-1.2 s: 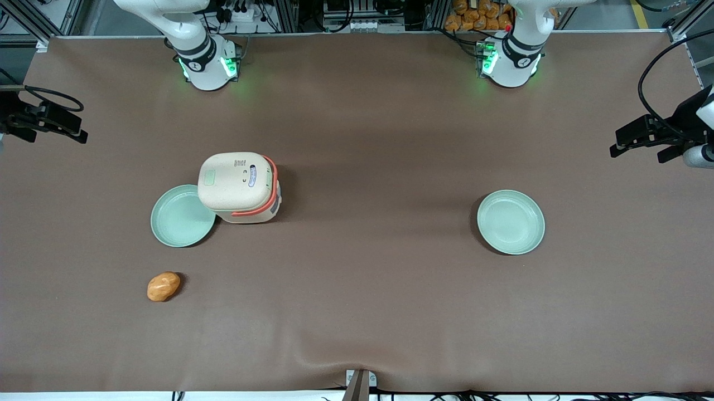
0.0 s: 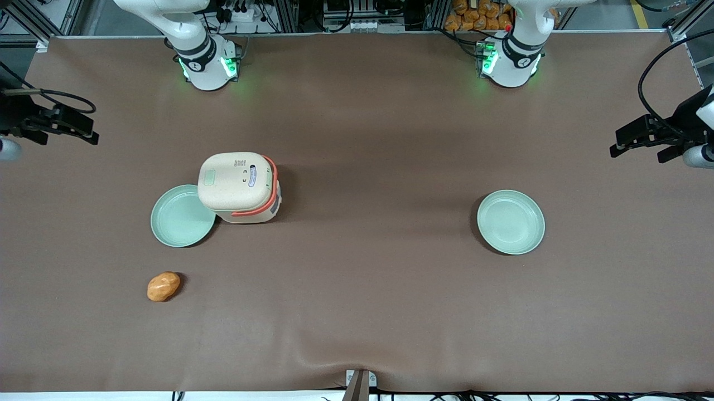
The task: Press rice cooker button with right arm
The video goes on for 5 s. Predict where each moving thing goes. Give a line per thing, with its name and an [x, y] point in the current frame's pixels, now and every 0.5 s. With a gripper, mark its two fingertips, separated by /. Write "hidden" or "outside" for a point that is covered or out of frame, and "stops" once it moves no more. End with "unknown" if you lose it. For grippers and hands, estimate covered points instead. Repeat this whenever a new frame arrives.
cream rice cooker lid: [235, 182] [235, 182] [235, 182] [235, 182] [235, 182] [235, 182] [235, 182] [235, 182] [235, 182] [234, 179] [243, 169]
gripper: [51, 141]/[97, 141] [88, 156]/[124, 154] [154, 173]/[156, 173] [180, 177]/[181, 177] [197, 185]/[197, 185] [203, 183]/[204, 183] [204, 178]/[205, 178] [208, 176]/[208, 176] [209, 177]/[210, 177] [209, 178]/[209, 178] [182, 185]/[200, 182]

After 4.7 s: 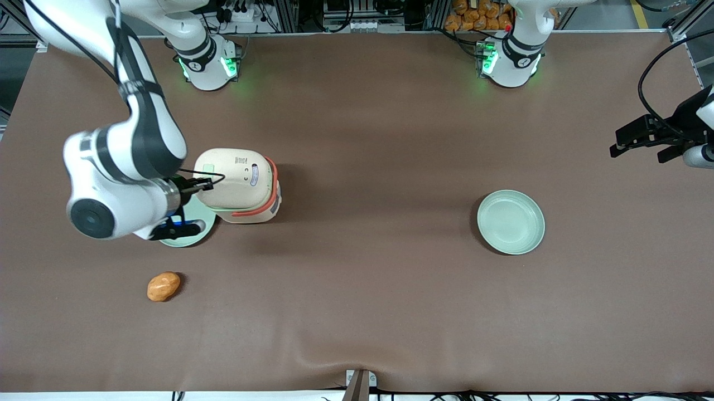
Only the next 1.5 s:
cream rice cooker lid: [233, 178] [248, 164] stops
gripper: [202, 181]/[205, 180] [166, 188]/[196, 183] [114, 176]/[157, 170] [27, 148]/[74, 148]

